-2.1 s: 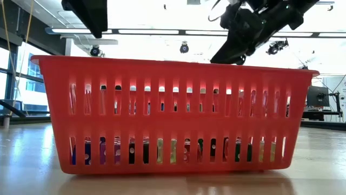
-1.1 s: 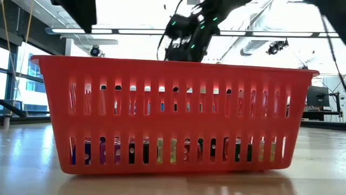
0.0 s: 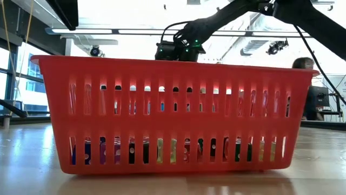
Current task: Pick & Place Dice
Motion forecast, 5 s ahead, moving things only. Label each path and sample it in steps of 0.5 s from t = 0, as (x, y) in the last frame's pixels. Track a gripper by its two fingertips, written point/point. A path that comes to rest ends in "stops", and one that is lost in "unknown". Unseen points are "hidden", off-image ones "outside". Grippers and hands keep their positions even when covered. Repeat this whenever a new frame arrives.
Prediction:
left gripper: (72, 30)/(77, 25) (90, 53)/(98, 49) (107, 75)/(119, 72) (111, 95)/(129, 93) (112, 103)/(132, 102) (112, 108)/(132, 107) (117, 110)/(136, 109) (122, 114)/(138, 113) (127, 118)/(141, 117) (130, 119)/(140, 118) (130, 116)/(137, 115)

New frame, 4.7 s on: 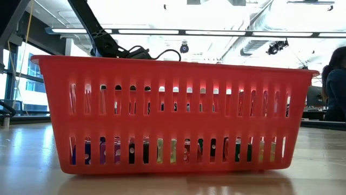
pink die: hidden hidden hidden (134, 25) (140, 28) (152, 32) (163, 36) hidden hidden hidden hidden
left gripper: (131, 119)/(139, 118) (129, 115)/(136, 113) (126, 90)/(133, 87) (130, 49)/(134, 42) (140, 35)/(144, 24) (151, 41)/(157, 27) (162, 46)/(169, 29) (171, 65)/(171, 38) (174, 53)/(180, 31) (152, 79)/(165, 70) (144, 95)/(160, 90)

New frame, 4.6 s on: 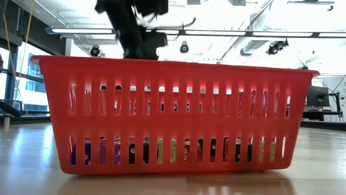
orange die: hidden hidden hidden hidden hidden hidden (162, 59) (148, 27) (144, 26) (152, 47) (161, 34)
left gripper: (147, 87)/(161, 80) (144, 97)/(159, 92) (140, 107)/(158, 104) (138, 113)/(157, 111) (138, 118)/(151, 117) (141, 118)/(149, 117) (155, 80)/(160, 74) (151, 33)/(155, 26) (151, 31)/(153, 20) (163, 53)/(162, 25) (173, 41)/(168, 6)

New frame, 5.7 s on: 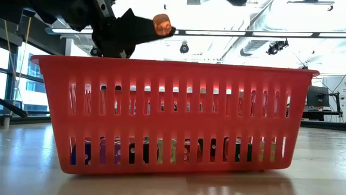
orange die: (162, 25) (158, 11) hidden (134, 145) stops
left gripper: (175, 30)/(167, 0) (172, 18)/(163, 0) (173, 8)/(162, 0) (174, 17)/(164, 0) (173, 62)/(175, 46) (163, 85)/(172, 73) (151, 102)/(165, 95) (138, 119)/(158, 117) (137, 121)/(156, 120) (141, 122)/(155, 121) (145, 121)/(154, 120)
right gripper: outside (174, 0)/(173, 3) (154, 2)/(155, 22) (188, 2)/(197, 8) outside outside outside (227, 15)/(242, 27) (232, 17)/(247, 28) stops

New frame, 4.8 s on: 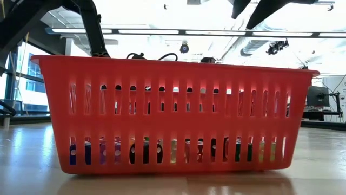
magenta die: hidden hidden hidden hidden hidden (130, 29) hidden (178, 2) hidden hidden (159, 150)
left gripper: (144, 122)/(154, 121) (146, 120)/(155, 119) (146, 120)/(156, 119) (143, 114)/(152, 113) (132, 91)/(140, 88) (134, 36)/(138, 23) outside (192, 16)/(192, 0) (183, 39)/(192, 18) (176, 56)/(192, 27) (172, 59)/(191, 28)
right gripper: (233, 18)/(248, 29) (236, 15)/(250, 27) (237, 13)/(251, 25) (235, 11)/(250, 24) (232, 0)/(245, 13) outside outside outside outside outside outside

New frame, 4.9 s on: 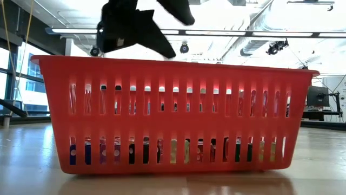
left gripper: (174, 57)/(192, 23) (167, 67)/(185, 49) (161, 80)/(179, 75) (161, 101)/(181, 98) (158, 111)/(178, 109) (159, 114)/(175, 113) (159, 118)/(171, 117) (155, 113)/(164, 111) (147, 97)/(155, 95) (144, 53)/(149, 47) (144, 10)/(146, 1)
right gripper: outside outside outside (234, 2)/(247, 14) (227, 15)/(238, 27) (220, 16)/(233, 28) (214, 18)/(227, 29) (211, 16)/(223, 28) (209, 10)/(222, 23) outside outside

